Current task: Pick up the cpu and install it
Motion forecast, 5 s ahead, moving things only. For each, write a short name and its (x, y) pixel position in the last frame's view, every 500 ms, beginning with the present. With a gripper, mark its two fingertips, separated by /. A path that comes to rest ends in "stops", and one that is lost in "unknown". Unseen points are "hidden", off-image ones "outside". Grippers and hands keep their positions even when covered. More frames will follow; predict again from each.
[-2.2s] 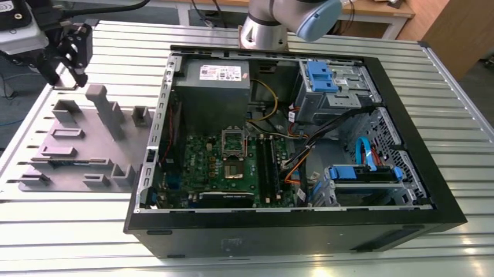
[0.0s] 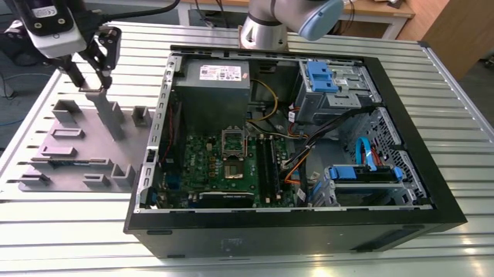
silver square CPU: (92, 82) (97, 82) (98, 82) (98, 82) (98, 82) (103, 82) (105, 82) (112, 83) (112, 83) (117, 83) (122, 83)
gripper: (109, 91)/(85, 91) (115, 92)/(92, 91) (116, 92)/(93, 91) (116, 91)/(92, 90) (116, 91)/(92, 90) (116, 90)/(92, 90) (118, 91)/(95, 90) (122, 91)/(99, 90) (128, 91)/(104, 90) (133, 91)/(109, 90) (138, 91)/(114, 90)

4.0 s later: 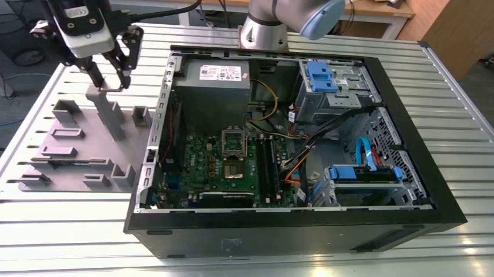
silver square CPU: (112, 83) (117, 83) (122, 83) (127, 84) (132, 85) (138, 85) (143, 85) (149, 85) (154, 85) (160, 86) (167, 86)
gripper: (128, 91)/(104, 90) (133, 91)/(109, 90) (138, 91)/(114, 90) (143, 91)/(120, 90) (148, 91)/(125, 90) (153, 91)/(130, 91) (158, 91)/(135, 91) (163, 91)/(140, 91) (169, 91)/(146, 91) (174, 92)/(152, 91) (181, 92)/(158, 91)

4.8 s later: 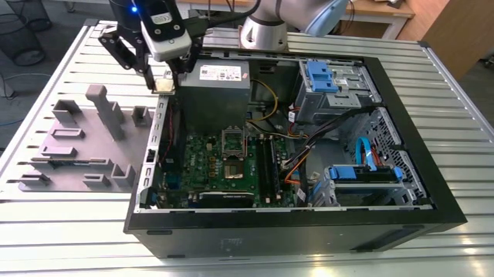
silver square CPU: (164, 86) (171, 87) (179, 87) (187, 87) (195, 88) (203, 88) (213, 88) (223, 88) (233, 89) (242, 90) (246, 92)
gripper: (178, 92)/(156, 91) (185, 92)/(162, 91) (192, 92)/(170, 92) (200, 92)/(177, 92) (208, 92)/(185, 92) (217, 92)/(195, 92) (227, 93)/(205, 92) (237, 93)/(215, 92) (247, 93)/(225, 93) (256, 93)/(234, 93) (258, 94)/(236, 93)

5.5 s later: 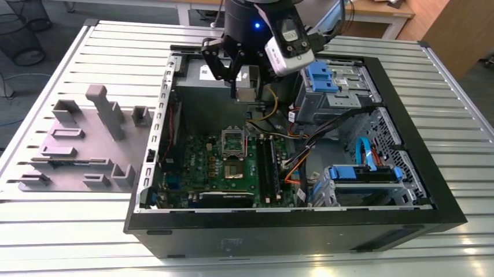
silver square CPU: (246, 95) (246, 98) (246, 101) (246, 104) (245, 106) (245, 109) (245, 112) (245, 114) (245, 117) stops
gripper: (258, 98)/(236, 98) (258, 102)/(237, 101) (259, 105)/(237, 104) (259, 107)/(237, 107) (258, 110)/(237, 110) (258, 112)/(236, 112) (258, 115)/(236, 114) (257, 117)/(236, 116) (258, 120)/(236, 119) stops

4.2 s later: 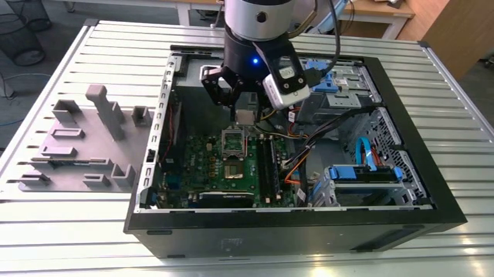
silver square CPU: (245, 118) (245, 119) (245, 120) (245, 121) (245, 121) (245, 122) (245, 123) (245, 123) (245, 124) stops
gripper: (258, 121)/(236, 120) (258, 122)/(236, 122) (258, 123)/(236, 122) (258, 124)/(236, 124) (258, 125)/(236, 125) (258, 126)/(236, 125) (258, 126)/(236, 126) (258, 127)/(236, 126) (257, 127)/(236, 127) (257, 129)/(236, 128) (257, 131)/(236, 131)

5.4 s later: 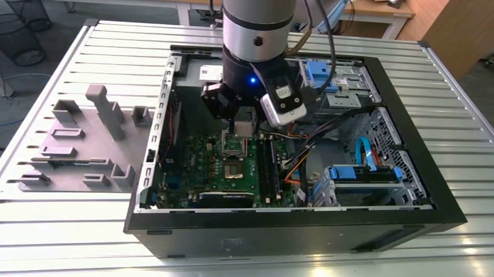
silver square CPU: (244, 129) (243, 132) (243, 133) (242, 134) (242, 134) (242, 136) (242, 138) (242, 140) (242, 142) (242, 144) (242, 147)
gripper: (257, 133)/(236, 133) (256, 135)/(235, 135) (256, 137)/(235, 137) (255, 138)/(235, 137) (255, 138)/(235, 137) (255, 138)/(235, 138) (255, 141)/(235, 141) (255, 143)/(235, 143) (255, 145)/(235, 145) (255, 148)/(235, 148) (255, 151)/(235, 151)

